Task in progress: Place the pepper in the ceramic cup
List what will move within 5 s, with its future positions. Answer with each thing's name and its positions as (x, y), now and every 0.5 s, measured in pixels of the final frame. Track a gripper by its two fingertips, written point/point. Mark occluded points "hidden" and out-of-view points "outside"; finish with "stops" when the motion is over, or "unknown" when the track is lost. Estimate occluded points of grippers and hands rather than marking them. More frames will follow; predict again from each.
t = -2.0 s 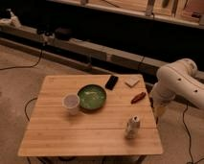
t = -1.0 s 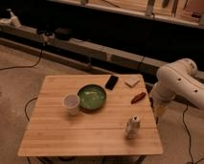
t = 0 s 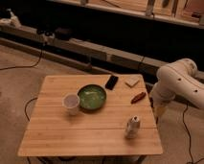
robot's right gripper: (156, 118)/(151, 99) (156, 116)/(151, 97) (160, 101)/(156, 83) (159, 99)/(156, 81) (160, 99)/(158, 82) (154, 98)/(152, 82) (148, 100)/(145, 84) (145, 101)/(142, 86) (142, 103)/(138, 89) (142, 105)/(138, 91) (141, 101)/(139, 95)

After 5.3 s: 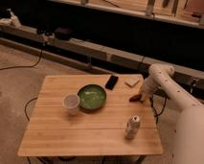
dark red pepper: (137, 98) (133, 86) (123, 75) (110, 72) (111, 72) (103, 72) (90, 76) (81, 80) (73, 85) (73, 89) (73, 92)
robot's right gripper: (140, 100)/(139, 96) (137, 91)/(136, 87) (128, 79)/(127, 75) (116, 76)/(115, 72) (116, 76)/(114, 72) (109, 75)/(108, 71) (92, 77)/(89, 74) (87, 81)/(84, 78) (79, 84)/(75, 82) (75, 87)/(71, 85) (78, 92)/(67, 87)

